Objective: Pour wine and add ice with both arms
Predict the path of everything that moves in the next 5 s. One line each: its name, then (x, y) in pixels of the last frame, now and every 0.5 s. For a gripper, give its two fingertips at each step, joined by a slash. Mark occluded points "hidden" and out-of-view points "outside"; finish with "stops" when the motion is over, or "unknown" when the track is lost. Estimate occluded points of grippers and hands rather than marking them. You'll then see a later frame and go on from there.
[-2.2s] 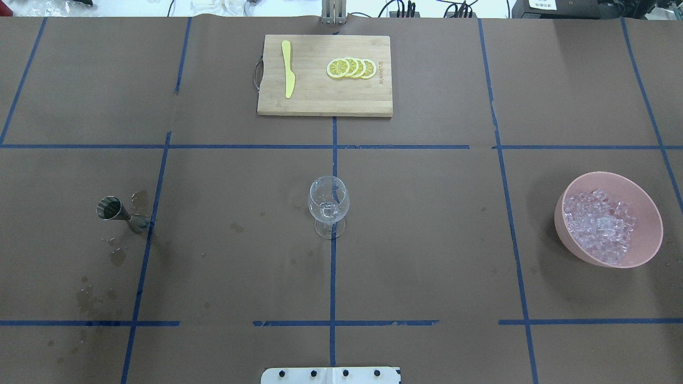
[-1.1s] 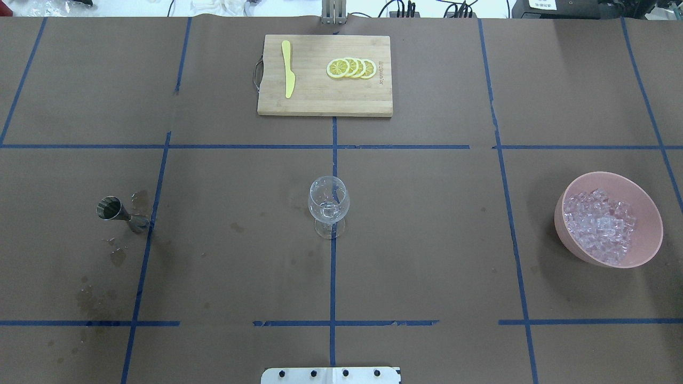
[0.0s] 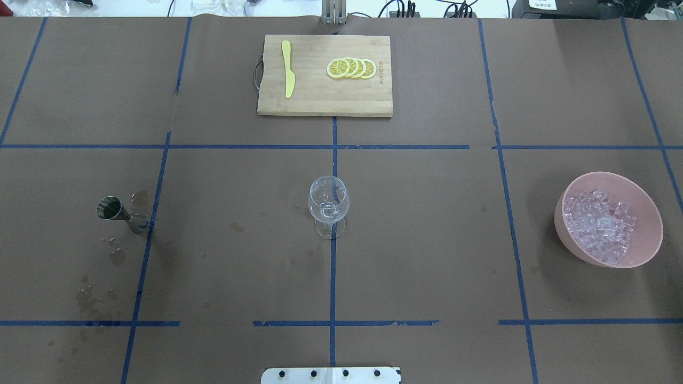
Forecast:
robot's left gripper: outside (23, 132)/(60, 149) (63, 175)/(103, 187) (89, 207)/(129, 216) (103, 215)/(142, 222) (107, 216)/(145, 223) (115, 214)/(137, 218) (116, 214)/(138, 218) (117, 213)/(138, 217) (114, 210)/(135, 214) (119, 210)/(134, 213)

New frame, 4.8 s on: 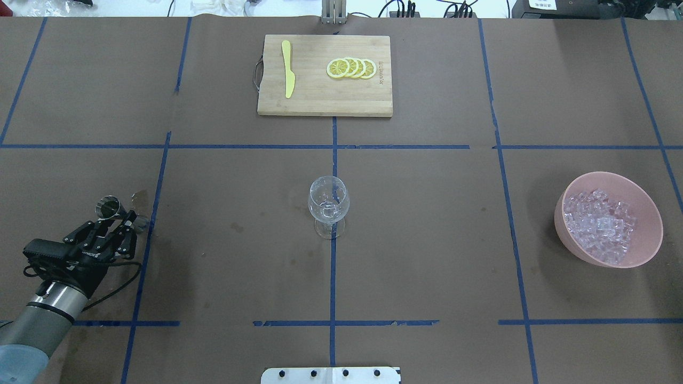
steel jigger: (123, 215) (122, 215) (121, 213) (122, 210) (142, 199) (176, 180) (187, 171) (233, 155) (267, 146) (285, 159) (288, 160)
robot's left gripper: (117, 210)/(134, 213) (121, 211)/(135, 213) (124, 211)/(133, 212) (126, 207)/(135, 209) (151, 188)/(161, 191) (184, 176)/(193, 179) (203, 159)/(212, 163) (233, 146)/(242, 152) (264, 140)/(274, 147) (279, 154)/(287, 161) (288, 158)/(295, 165)

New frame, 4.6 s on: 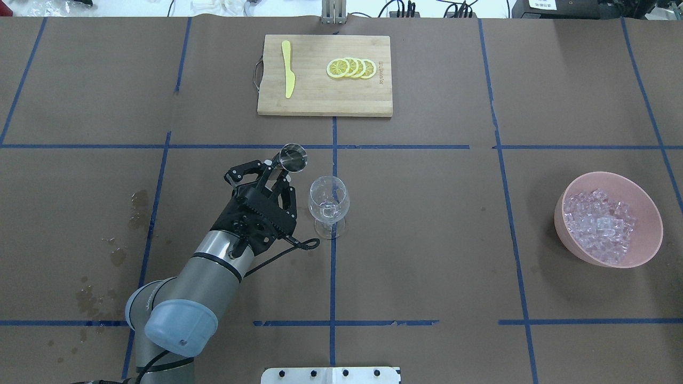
steel jigger: (287, 161) (288, 160) (289, 160) (290, 159) (292, 157) (296, 155) (297, 156) (297, 156) (265, 163) (209, 174) (173, 174)
robot's left gripper: (280, 155)/(289, 162) (288, 157)/(295, 165) (291, 153)/(296, 161) (287, 147)/(290, 155) (290, 145)/(291, 152) (295, 143)/(295, 150) (297, 145)/(296, 153) (296, 141)/(298, 149) (283, 152)/(289, 161) (213, 165)/(221, 174) (167, 174)/(176, 181)

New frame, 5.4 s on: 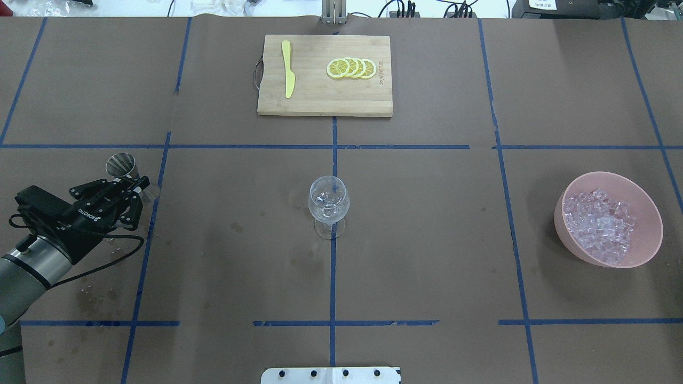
steel jigger: (132, 177) (112, 178) (113, 191) (118, 201) (123, 209) (122, 217) stops
robot's left gripper: (137, 174)/(145, 178) (117, 175)/(126, 177) (116, 188)/(125, 190) (125, 202)/(134, 205) (128, 207)/(136, 210) (125, 209)/(140, 213) (106, 203)/(145, 213) (91, 189)/(131, 197) (82, 165)/(123, 181) (28, 96)/(71, 120) outside

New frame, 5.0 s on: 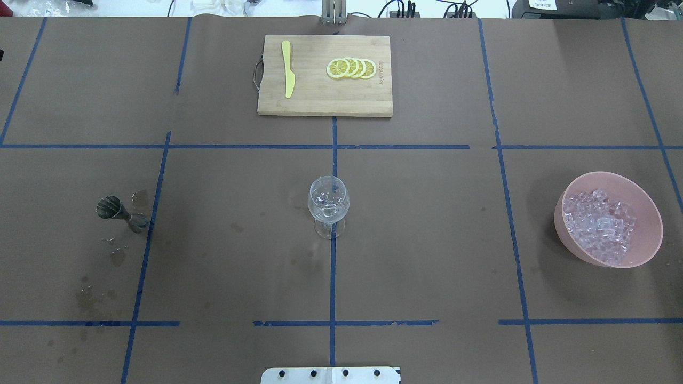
clear ice cube: (605, 224) (605, 224) (605, 224) (605, 224) (605, 224) (605, 224) (605, 224) (604, 225) (603, 228) (596, 224) (568, 202)
robot's right gripper: outside outside outside outside (667, 173)/outside (605, 198)/(644, 195) (597, 217)/(627, 214) (594, 229)/(623, 225) (594, 230)/(617, 226) (591, 226)/(602, 225) (569, 210)/(580, 208)

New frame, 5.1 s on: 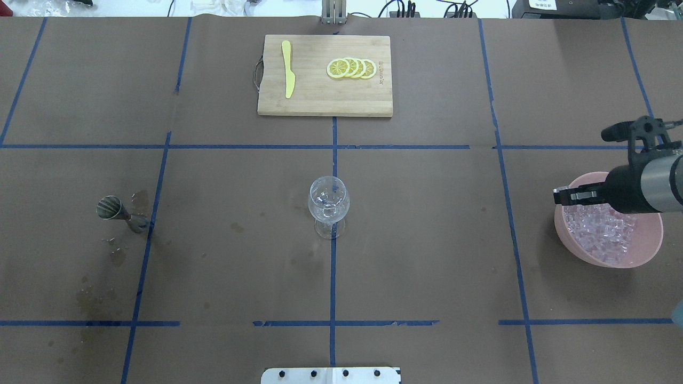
clear ice cube: (558, 194) (476, 162) (415, 158) hidden hidden hidden (329, 201) stops
robot's right gripper: (558, 203)/(568, 201) (480, 173)/(492, 173) (388, 173)/(401, 173) (334, 175)/(347, 175) (327, 190)/(341, 190) (321, 196)/(339, 196) (307, 196)/(357, 195) (365, 161)/(413, 156) (495, 140)/(537, 127) (660, 157)/outside outside

